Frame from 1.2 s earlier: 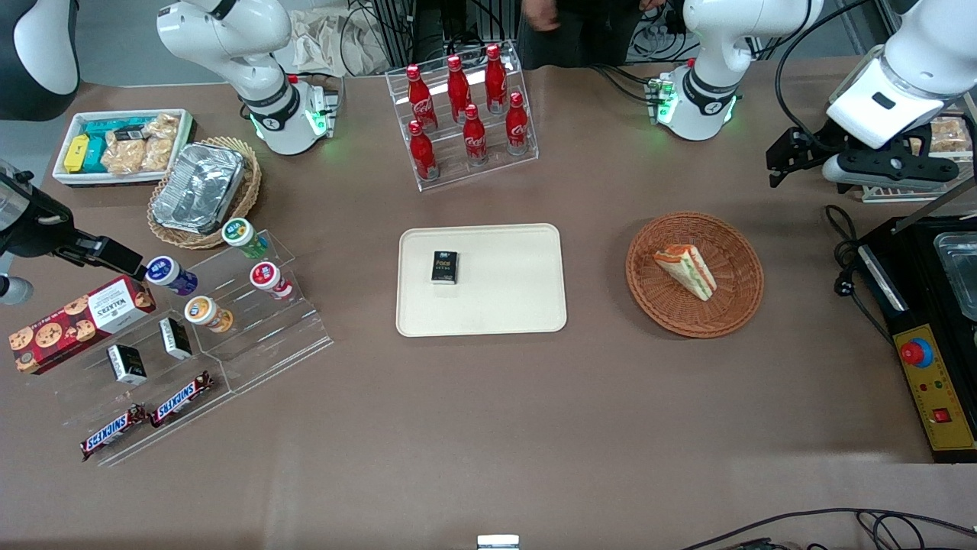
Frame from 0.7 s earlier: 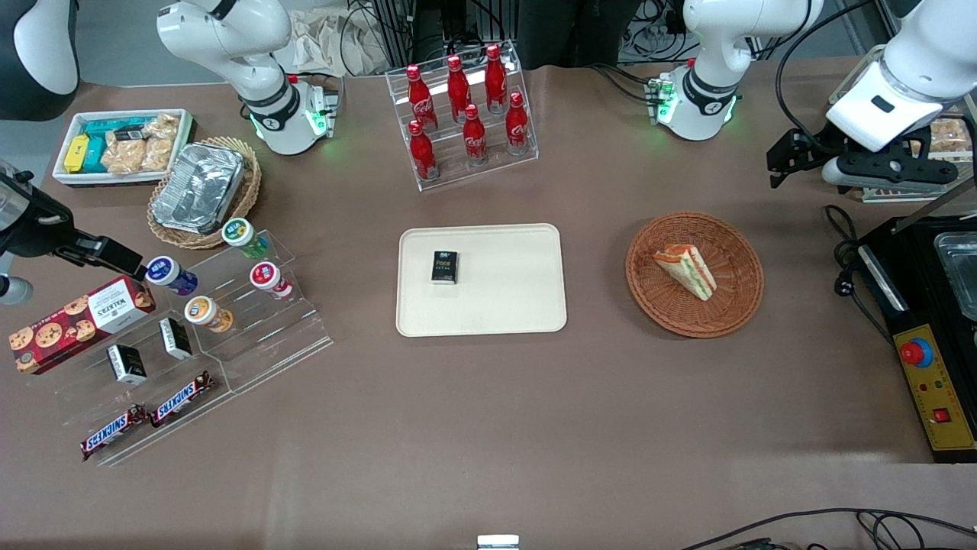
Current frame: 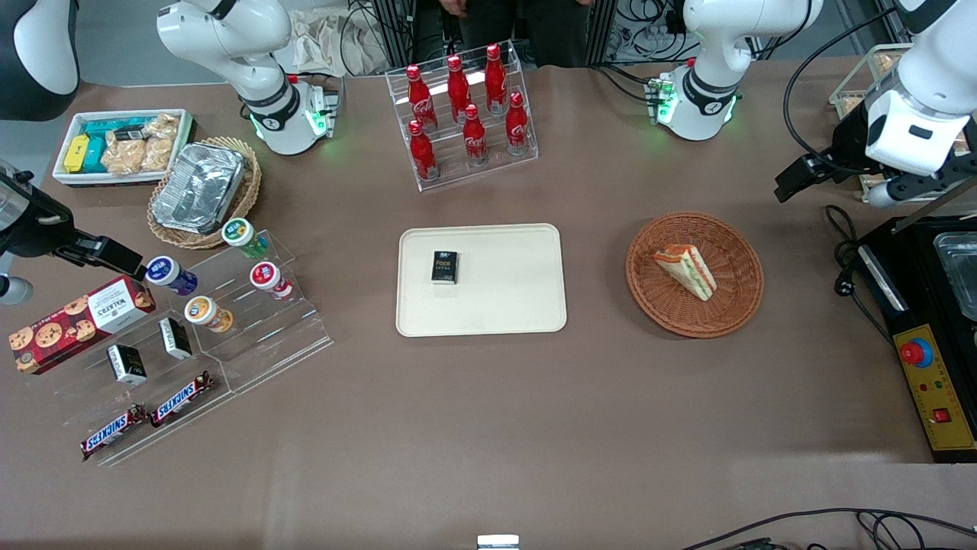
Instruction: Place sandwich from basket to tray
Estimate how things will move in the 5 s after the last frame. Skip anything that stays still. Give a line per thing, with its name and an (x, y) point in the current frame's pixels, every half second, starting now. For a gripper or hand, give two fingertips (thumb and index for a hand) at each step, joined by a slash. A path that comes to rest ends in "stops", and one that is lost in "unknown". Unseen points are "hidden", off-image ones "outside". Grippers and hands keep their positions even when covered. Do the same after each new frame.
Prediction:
wrapped triangular sandwich: (687, 270) (687, 270) (687, 270) (687, 270) (687, 270) (687, 270) (687, 270) (687, 270) (687, 270) (698, 268) (705, 260)
hand on the left: (464, 9)/(461, 17) outside outside (493, 6)/(487, 14) outside outside outside outside outside outside outside
gripper: (781, 197)/(831, 180) (767, 223)/(807, 196) (723, 250)/(760, 218) (697, 271)/(732, 242) (686, 274)/(714, 244) (678, 280)/(705, 250) (674, 280)/(701, 250) (672, 277)/(699, 249) (677, 272)/(690, 258) (689, 270)/(697, 263) (705, 250)/(713, 245)

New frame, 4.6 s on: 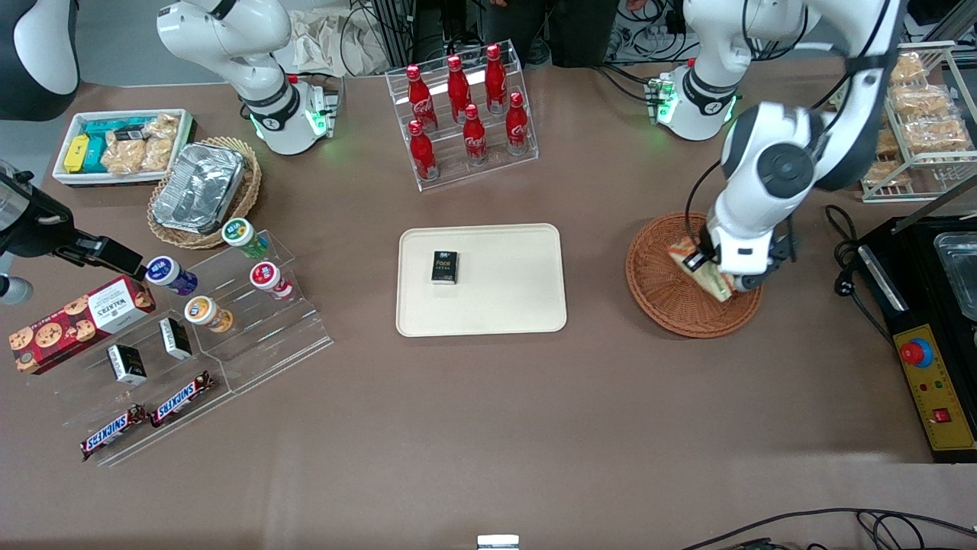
wrapped triangular sandwich: (701, 267) (706, 258) (639, 244) (574, 231) (562, 246) (550, 262) stops
hand on the left: outside outside outside (455, 14)/(450, 23) outside outside (440, 6)/(435, 14) (424, 6)/(421, 14) (455, 18)/(451, 29) (506, 37)/(499, 50) (544, 50)/(536, 64)
hand on the right: outside (525, 11)/(531, 20) outside outside outside (504, 6)/(510, 14) (542, 13)/(547, 24) (534, 19)/(539, 30) (567, 20)/(571, 31) (617, 23)/(619, 35) (649, 27)/(649, 41)
gripper: (698, 262)/(704, 256) (700, 247)/(708, 242) (621, 215)/(632, 213) (564, 211)/(574, 211) (549, 241)/(558, 241) (545, 251)/(554, 251) (539, 254)/(552, 255) (525, 261)/(565, 262) (595, 251)/(645, 245) (677, 238)/(732, 235) (749, 226)/(807, 227)

